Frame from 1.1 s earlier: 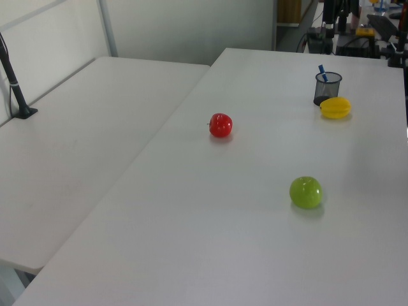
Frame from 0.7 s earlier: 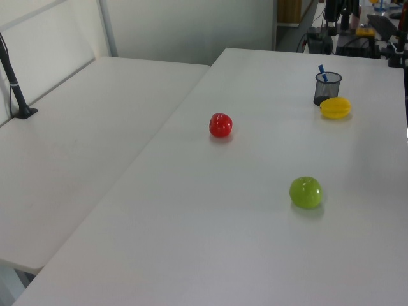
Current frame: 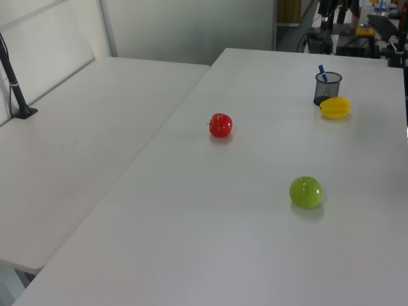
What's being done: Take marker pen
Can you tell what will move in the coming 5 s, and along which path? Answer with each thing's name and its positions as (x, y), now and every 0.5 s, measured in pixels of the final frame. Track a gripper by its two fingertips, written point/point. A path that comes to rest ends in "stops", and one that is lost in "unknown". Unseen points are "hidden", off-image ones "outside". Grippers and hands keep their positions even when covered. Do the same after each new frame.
blue and white marker pen: (327, 84) (327, 84) (327, 84) (327, 84) (330, 82) (325, 56) (328, 65) (332, 106) (326, 134) (317, 147) (317, 147)
gripper: (339, 23)/(324, 29) (329, 38)/(313, 45) (327, 56)/(311, 64) (327, 66)/(318, 71) (322, 67)/(320, 68) (318, 41)/(316, 43) (318, 45)/(316, 46) (314, 95)/(313, 97) (308, 127)/(308, 130) (299, 129)/(296, 138) (304, 68)/(292, 80)

